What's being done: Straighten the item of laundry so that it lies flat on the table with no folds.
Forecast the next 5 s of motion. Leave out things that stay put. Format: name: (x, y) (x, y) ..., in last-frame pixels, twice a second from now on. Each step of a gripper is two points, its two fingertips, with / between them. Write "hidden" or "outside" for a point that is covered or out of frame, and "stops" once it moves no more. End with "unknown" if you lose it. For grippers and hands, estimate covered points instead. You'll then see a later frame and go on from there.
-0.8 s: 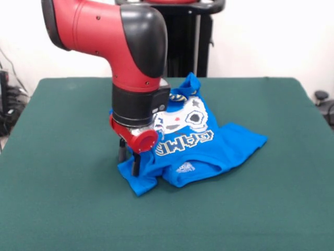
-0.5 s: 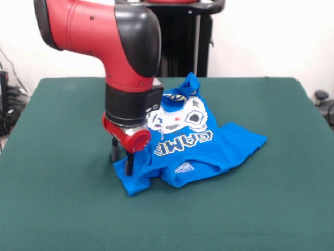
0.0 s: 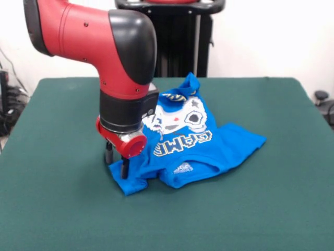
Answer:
blue printed t-shirt: (179, 140) (179, 140) (179, 140) (179, 140) (179, 140) (179, 140) (179, 140) (176, 141) (161, 145) (155, 146) (154, 146)
gripper: (119, 178)/(109, 166) (118, 182)/(109, 172) (115, 180)/(115, 180) (115, 181)/(115, 181) (115, 181)/(115, 181) (115, 181)/(115, 181) (115, 181)/(115, 181) (107, 180)/(107, 180) (69, 179)/(69, 179) (58, 178)/(58, 178) (58, 182)/(50, 169)

